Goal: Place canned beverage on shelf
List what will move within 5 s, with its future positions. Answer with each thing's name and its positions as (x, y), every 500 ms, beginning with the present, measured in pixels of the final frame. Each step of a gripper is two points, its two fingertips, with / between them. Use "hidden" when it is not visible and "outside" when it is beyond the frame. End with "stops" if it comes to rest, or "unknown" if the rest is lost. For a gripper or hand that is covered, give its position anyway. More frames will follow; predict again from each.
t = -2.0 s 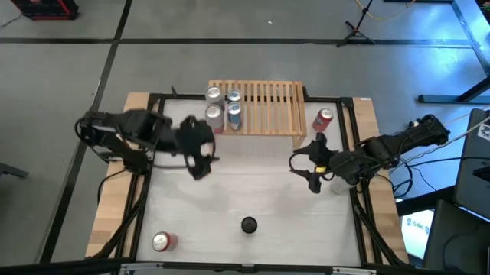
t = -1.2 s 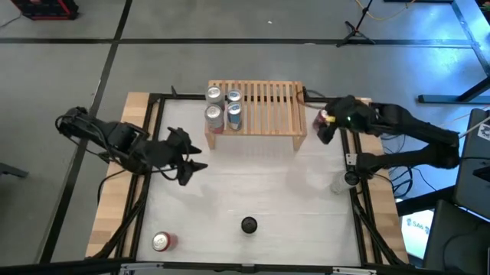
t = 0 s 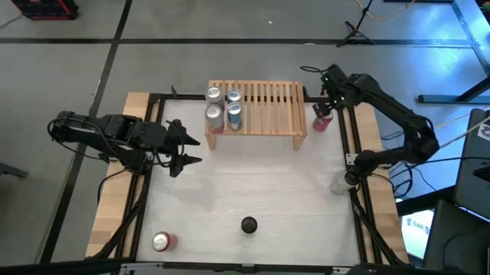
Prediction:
red soda can: (322, 120) (323, 120) (323, 120) (323, 119) (324, 119) (325, 118) (324, 98) (301, 88) (275, 99) (260, 107) (258, 106)
robot's left gripper: (200, 145)/(202, 159) (200, 143)/(202, 158) (200, 143)/(202, 158) (200, 143)/(202, 157) (200, 143)/(202, 157) (200, 142)/(202, 156) (200, 138)/(203, 152) stops
robot's right gripper: (323, 110)/(336, 105) (321, 114)/(333, 109) (320, 116)/(333, 111) (319, 117)/(332, 112) (318, 121)/(334, 115) (322, 119)/(332, 113) (325, 101)/(336, 94) (307, 89)/(316, 80) (277, 107)/(282, 95) (265, 111)/(270, 99) (264, 109)/(269, 97)

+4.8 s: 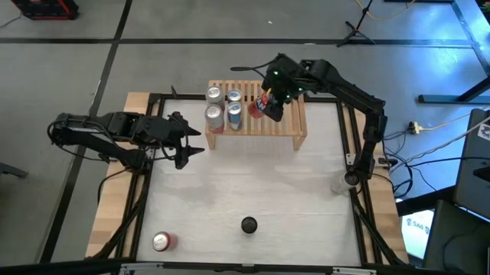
red soda can: (259, 106) (257, 106) (254, 105) (256, 108) (255, 108) (252, 107) (250, 104) (251, 103) stops
robot's right gripper: (265, 110)/(270, 98) (264, 110)/(269, 97) (261, 111)/(265, 99) (263, 111)/(267, 99) (260, 112)/(264, 98) (257, 112)/(262, 95) (256, 110)/(261, 93) (256, 104)/(261, 88) (265, 102)/(270, 85) (251, 85)/(258, 70) (245, 98)/(252, 84)

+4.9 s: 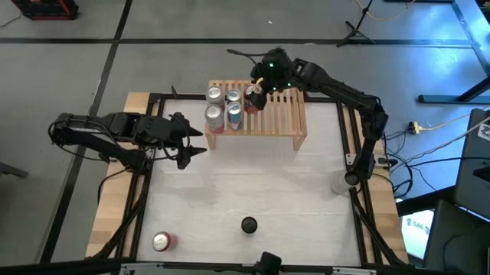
robot's left gripper: (203, 135)/(207, 149) (203, 135)/(207, 149) (203, 135)/(207, 149) (203, 135)/(207, 149) (203, 135)/(207, 149) (204, 135)/(208, 148) (210, 157)/(213, 171) (203, 196)/(207, 208) (199, 220)/(204, 232) (195, 213)/(207, 230) (193, 220)/(206, 234)
robot's right gripper: (245, 97)/(252, 83) (248, 98)/(253, 85) (251, 105)/(253, 93) (251, 108)/(251, 94) (252, 107)/(252, 90) (260, 104)/(260, 86) (272, 140)/(267, 118) (294, 192)/(282, 169) (307, 211)/(295, 186) (310, 211)/(299, 185) (309, 209)/(300, 183)

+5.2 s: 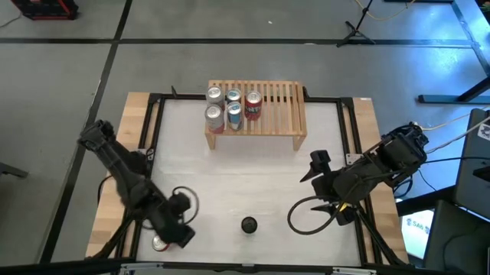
red soda can: (165, 241) hidden hidden hidden (177, 225) hidden hidden hidden (238, 182) stops
robot's left gripper: (174, 226)/(189, 239) (154, 237)/(172, 249) (154, 236)/(171, 250) (161, 235)/(172, 245) (176, 208)/(186, 219) (207, 170)/(215, 181) (223, 174)/(231, 185) (229, 175)/(237, 187) (233, 174)/(242, 186) stops
robot's right gripper: (310, 208)/(301, 182) (309, 206)/(300, 180) (308, 204)/(300, 178) (308, 204)/(300, 178) (305, 197)/(299, 171) (295, 183)/(297, 159) (290, 184)/(295, 163) stops

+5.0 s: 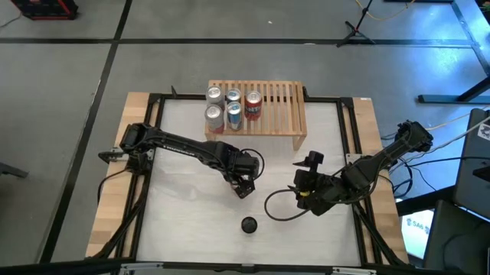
red soda can: (239, 185) (239, 185) (239, 185) (239, 185) (239, 185) hidden hidden hidden hidden hidden (252, 127)
robot's left gripper: (235, 174)/(244, 188) (231, 172)/(242, 188) (200, 170)/(205, 190) (184, 171)/(186, 191) stops
robot's right gripper: (288, 185)/(293, 165) (287, 186)/(292, 166) (269, 191)/(274, 171) (236, 201)/(238, 181) (231, 189)/(237, 171) (234, 192)/(240, 174) (234, 188)/(238, 177) (234, 192)/(240, 173) (234, 190)/(237, 177) (236, 168)/(238, 153) (249, 135)/(253, 120)

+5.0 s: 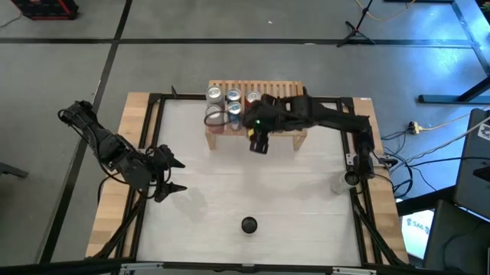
robot's right gripper: (249, 133)/(253, 118) (248, 123)/(253, 110) (247, 123)/(251, 109) (246, 123)/(252, 105) (247, 120)/(252, 101) (248, 118)/(253, 99) (253, 125)/(259, 105) (276, 154)/(284, 134) (310, 162)/(321, 147) (334, 176)/(349, 169) (338, 178)/(354, 170)

